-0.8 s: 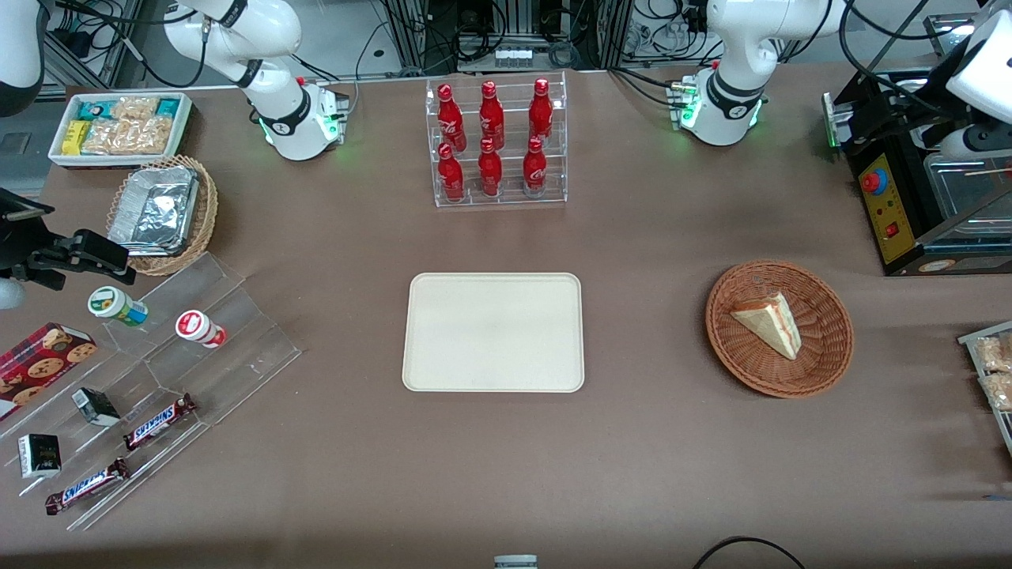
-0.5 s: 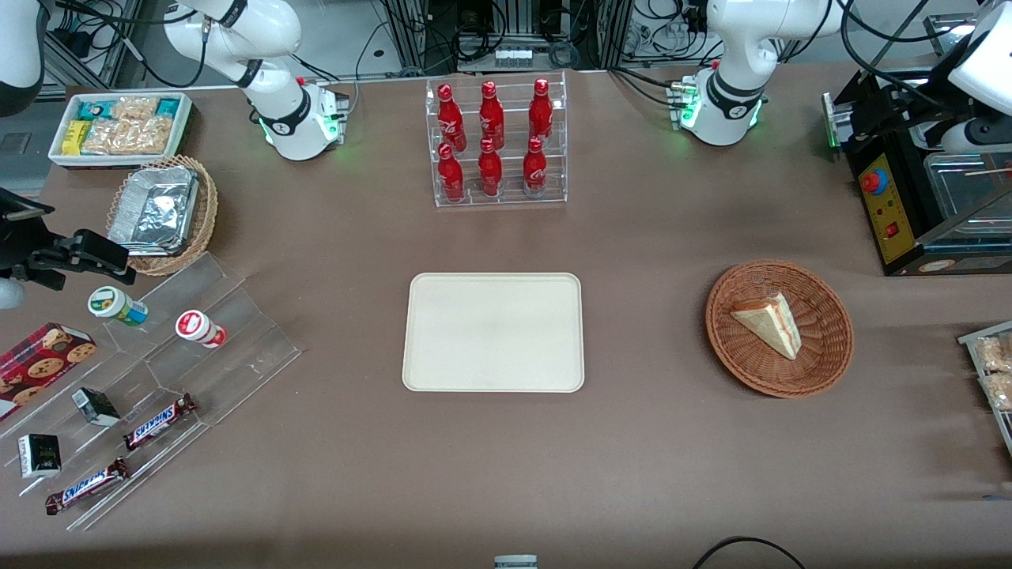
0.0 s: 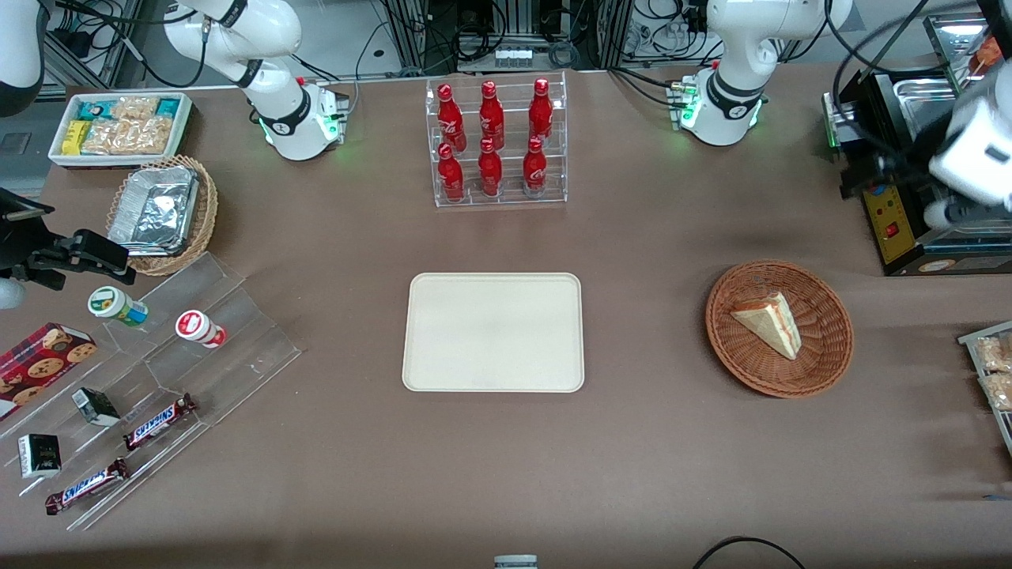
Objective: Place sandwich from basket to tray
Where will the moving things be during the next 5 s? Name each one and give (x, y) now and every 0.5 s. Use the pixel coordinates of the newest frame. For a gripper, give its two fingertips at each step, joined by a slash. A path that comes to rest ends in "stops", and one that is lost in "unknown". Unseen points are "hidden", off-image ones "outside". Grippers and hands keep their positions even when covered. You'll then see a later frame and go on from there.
triangular sandwich: (770, 322) (770, 322) (770, 322) (770, 322) (770, 322) (770, 322) (774, 321) (783, 315) (766, 305) (706, 304) (635, 313)
gripper: (846, 192)/(910, 183) (827, 267)/(875, 240) (793, 308)/(823, 273) (773, 321)/(797, 286) (765, 324)/(789, 290) (759, 326)/(781, 295) (764, 317)/(771, 306) (782, 303)/(787, 296) (772, 288)/(778, 282) (705, 280)/(712, 275) (626, 283)/(634, 280)

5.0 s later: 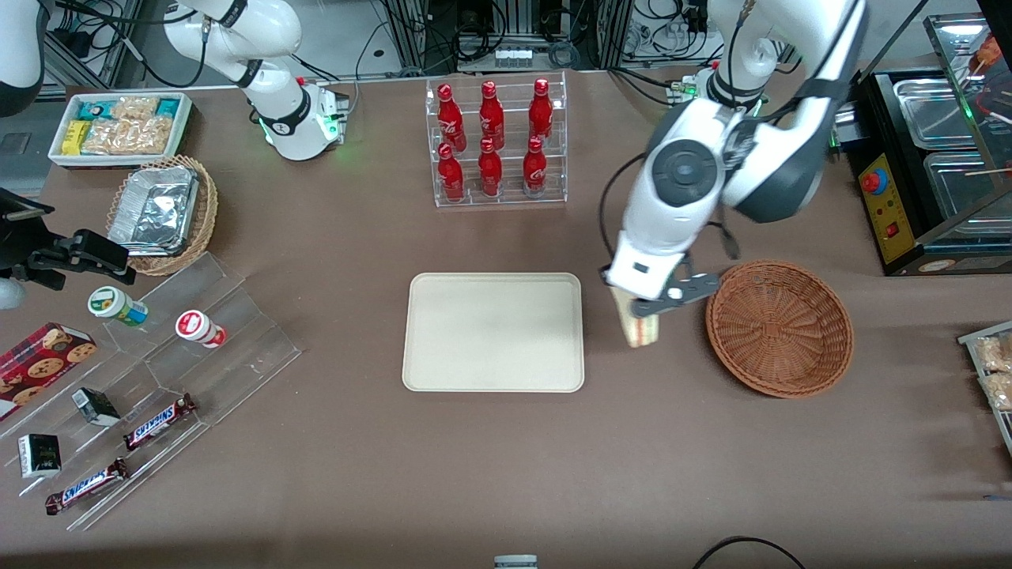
triangular sandwich: (636, 313) (584, 314) (537, 315) stops
gripper: (627, 283)/(635, 280) (562, 282)/(570, 281) (537, 295)/(545, 294) (535, 300)/(544, 300) (526, 302)/(556, 301) (515, 309)/(559, 304) (539, 306)/(587, 291) (607, 294)/(656, 269) (698, 278)/(744, 242) (802, 251)/(855, 219) (860, 208)/(921, 190)

